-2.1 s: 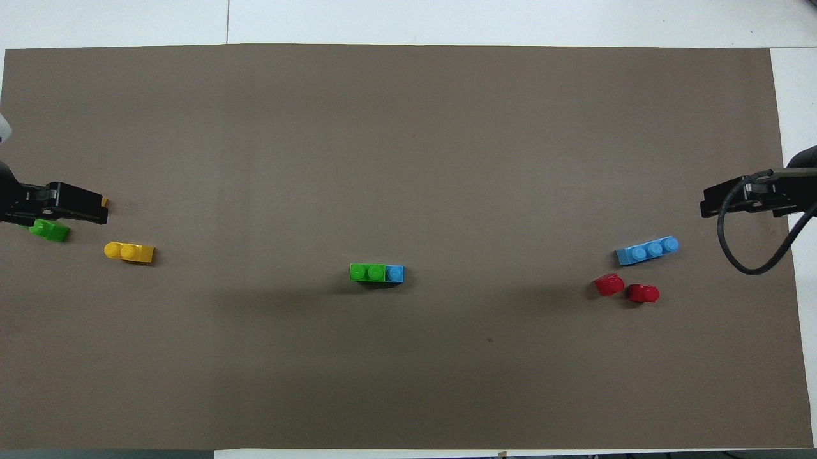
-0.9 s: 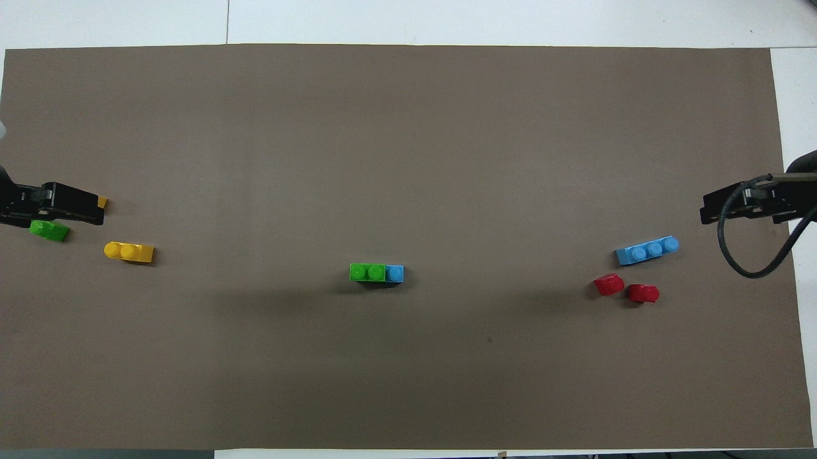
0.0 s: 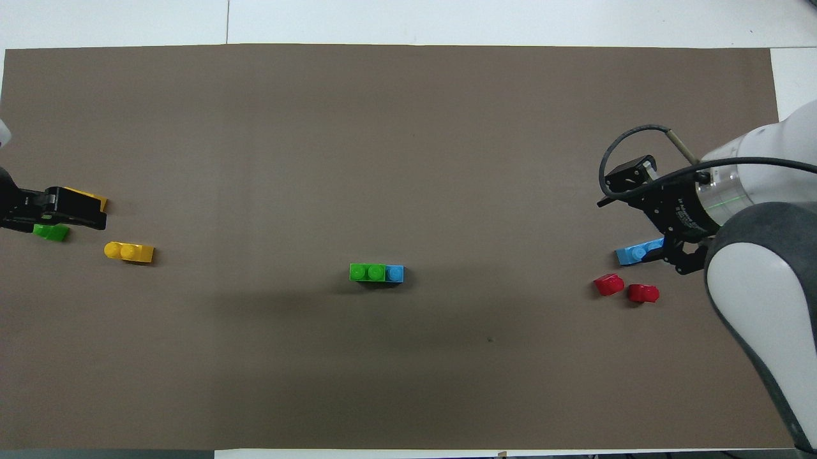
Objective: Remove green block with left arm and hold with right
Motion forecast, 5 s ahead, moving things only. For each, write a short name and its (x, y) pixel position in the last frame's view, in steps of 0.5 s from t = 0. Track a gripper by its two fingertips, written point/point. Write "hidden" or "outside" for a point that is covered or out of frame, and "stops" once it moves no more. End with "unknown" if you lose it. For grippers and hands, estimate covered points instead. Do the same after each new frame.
robot's left gripper: (98, 221)/(30, 224) (123, 227)/(57, 238) (159, 223)/(98, 248) (222, 222)/(173, 263) (281, 230)/(248, 279) (303, 223)/(298, 279) (331, 222)/(333, 274) (341, 230)/(348, 279) (352, 245)/(358, 293) stops
robot's right gripper: (629, 257)/(593, 204) (590, 268)/(567, 212) (536, 272)/(523, 214) (495, 288)/(487, 232) (468, 293)/(462, 239) (447, 296)/(442, 243) (437, 296)/(433, 245) (421, 300)/(417, 251) (414, 302)/(411, 255) (403, 302)/(402, 257) (396, 306)/(395, 261)

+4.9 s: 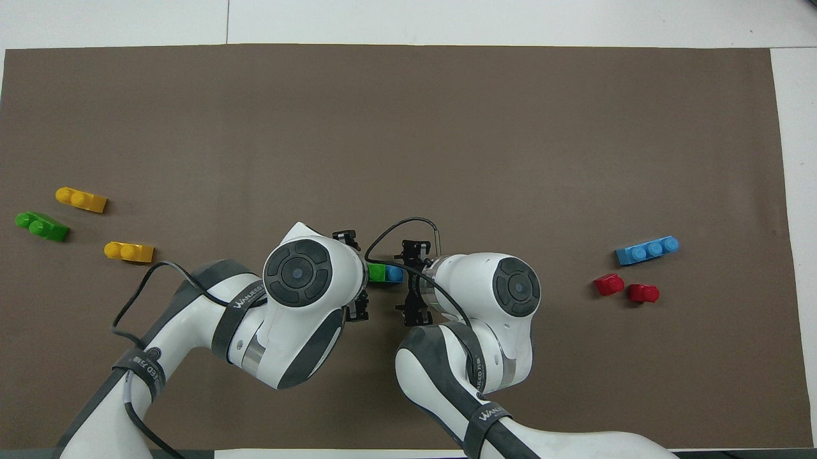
green block: (368, 273) (368, 273) (368, 275) (369, 278) (364, 284) (363, 284) (362, 284) (350, 280) (255, 248) (172, 225) (143, 206)
robot's left gripper: (353, 251)/(361, 297) (355, 251)/(362, 297) (355, 251)/(363, 298) (356, 252)/(363, 298) (355, 258)/(361, 304) (357, 264)/(360, 301) (358, 274)/(359, 291) (333, 264)/(334, 283) (248, 233)/(247, 252) (159, 213)/(154, 231) (138, 193)/(132, 210)
robot's right gripper: (396, 307)/(394, 261) (398, 303)/(397, 258) (397, 296)/(396, 262) (391, 290)/(391, 273) stops

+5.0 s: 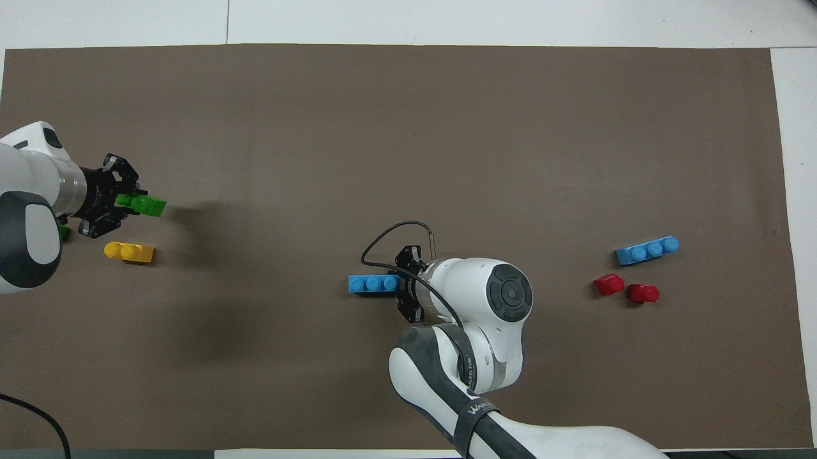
long blue block: (374, 283) (404, 261) (504, 226) (571, 226) (602, 230) (594, 230) (584, 229) (582, 228) stops
robot's left gripper: (139, 191)/(133, 208) (146, 181)/(140, 196) (147, 182)/(140, 196) (150, 167)/(122, 202) (137, 169)/(96, 199) (112, 195)/(56, 209) (110, 215)/(48, 224) (105, 217)/(40, 226) (108, 224)/(44, 232) stops
robot's right gripper: (392, 290)/(391, 273) (418, 270)/(417, 253) (533, 229)/(529, 211) (600, 232)/(595, 216) (611, 234)/(607, 218) (599, 233)/(595, 217) (593, 232)/(588, 216) (593, 232)/(588, 216) (588, 234)/(581, 210) (591, 225)/(582, 189) (623, 220)/(607, 172)

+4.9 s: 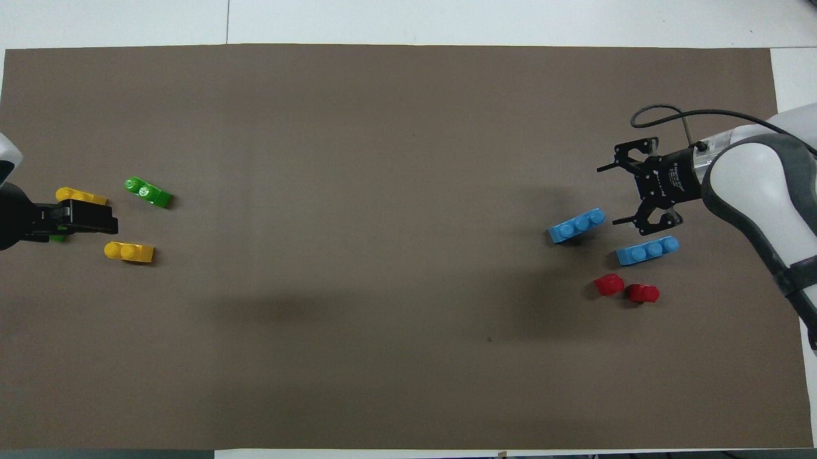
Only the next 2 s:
robot's right gripper: (614, 219)/(600, 172) (668, 218)/(638, 172) (750, 202)/(692, 182) (781, 216)/(715, 209) (787, 220)/(720, 214)

